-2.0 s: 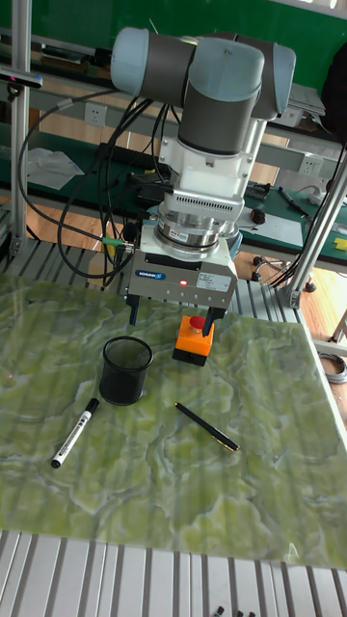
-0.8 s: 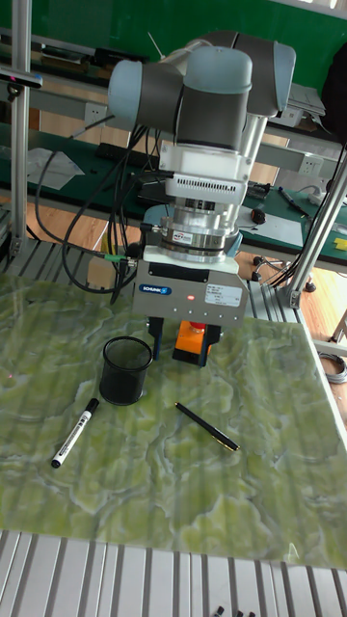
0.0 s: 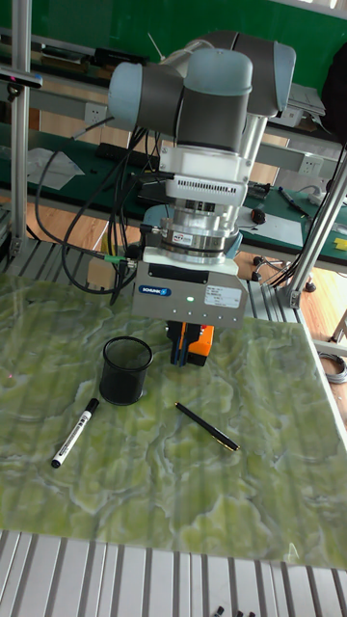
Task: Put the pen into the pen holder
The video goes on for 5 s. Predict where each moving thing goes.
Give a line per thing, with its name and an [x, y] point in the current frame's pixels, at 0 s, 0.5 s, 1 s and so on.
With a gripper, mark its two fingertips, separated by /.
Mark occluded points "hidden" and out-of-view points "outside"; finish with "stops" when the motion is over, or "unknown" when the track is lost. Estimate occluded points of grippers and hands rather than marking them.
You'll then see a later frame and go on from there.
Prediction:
two-finger robot gripper: [175, 364]/[182, 365] [165, 357]/[173, 359] [163, 350]/[171, 352] [164, 346]/[172, 347] [165, 346]/[174, 347] [167, 347]/[175, 348] [169, 348]/[177, 349] [171, 349]/[179, 350] [167, 363]/[176, 364] [164, 381]/[173, 383] [161, 410]/[170, 411]

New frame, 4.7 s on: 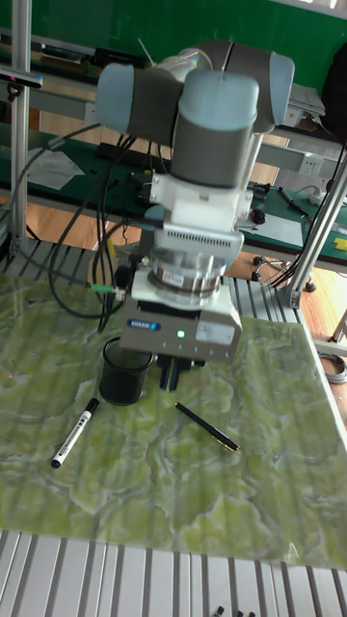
two-finger robot gripper: [163, 389]/[172, 390] [160, 423]/[169, 425] [158, 445]/[167, 446] [157, 452]/[165, 453] [155, 458]/[164, 459] [146, 468]/[155, 470] [132, 482]/[142, 483] [115, 484]/[124, 486] [92, 470]/[101, 471] [69, 456]/[78, 457] [58, 455]/[67, 457]

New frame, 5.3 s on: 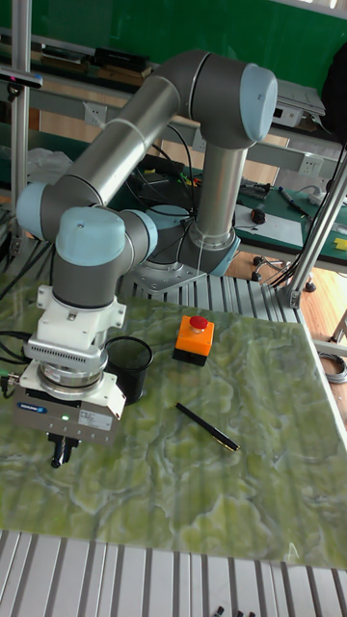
two-finger robot gripper: [56, 460]/[65, 462] [53, 459]/[66, 462] [49, 458]/[66, 463] [48, 457]/[69, 464] [48, 457]/[73, 465] [50, 458]/[72, 466] [52, 460]/[70, 466] [53, 461]/[69, 467] stops

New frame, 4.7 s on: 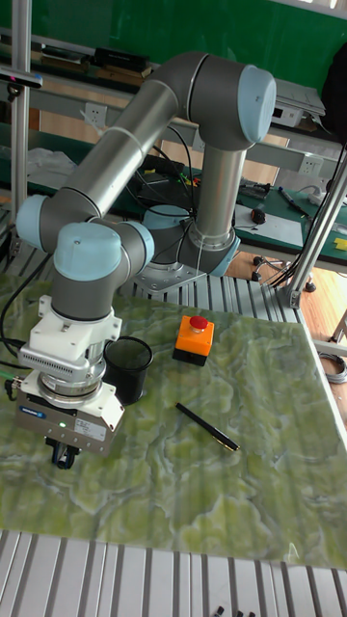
white marker with black cap: [73, 434] [73, 431] [72, 429] [79, 419] [91, 404] [103, 392] [129, 377] [155, 362] [146, 361] [138, 360] [130, 359]
two-finger robot gripper: [55, 464]/[68, 468] [55, 461]/[68, 465] [54, 459]/[67, 463] [62, 449]/[76, 454] [75, 436]/[91, 439] [89, 424]/[105, 427] [118, 406]/[134, 409] [146, 388]/[163, 390] [139, 386]/[155, 388] [132, 384]/[147, 386] [124, 383]/[139, 383]

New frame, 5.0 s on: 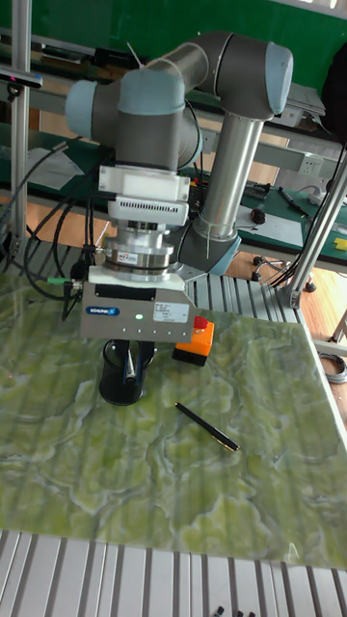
white marker with black cap: [130, 359] [131, 356] [132, 354] [134, 351] [134, 353] [132, 353] [125, 349] [127, 347] [131, 344] [134, 342] [139, 339]
two-finger robot gripper: [124, 383]/[139, 383] [125, 381]/[140, 382] [126, 380]/[141, 380] [127, 378]/[142, 378] [127, 379]/[141, 380] [124, 380]/[139, 381] [115, 376]/[129, 378] [118, 374]/[132, 376] [121, 372]/[135, 373] [128, 362]/[143, 363] [138, 351]/[153, 350]

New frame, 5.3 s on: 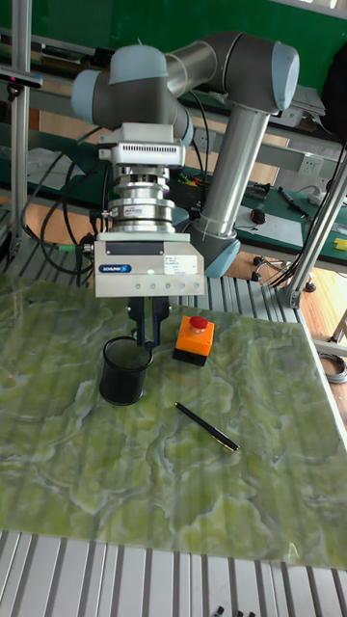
white marker with black cap: [140, 338] [138, 344] [137, 350] [135, 354] [135, 353] [134, 354] [133, 355] [132, 357] [133, 356] [133, 358] [130, 364]
two-finger robot gripper: [142, 346]/[157, 345] [141, 352]/[156, 351] [140, 358]/[155, 356] [139, 362]/[153, 361] [139, 363]/[153, 361] [138, 364]/[153, 362] [137, 366]/[152, 364] [136, 367]/[151, 365] [137, 366]/[152, 364] stops

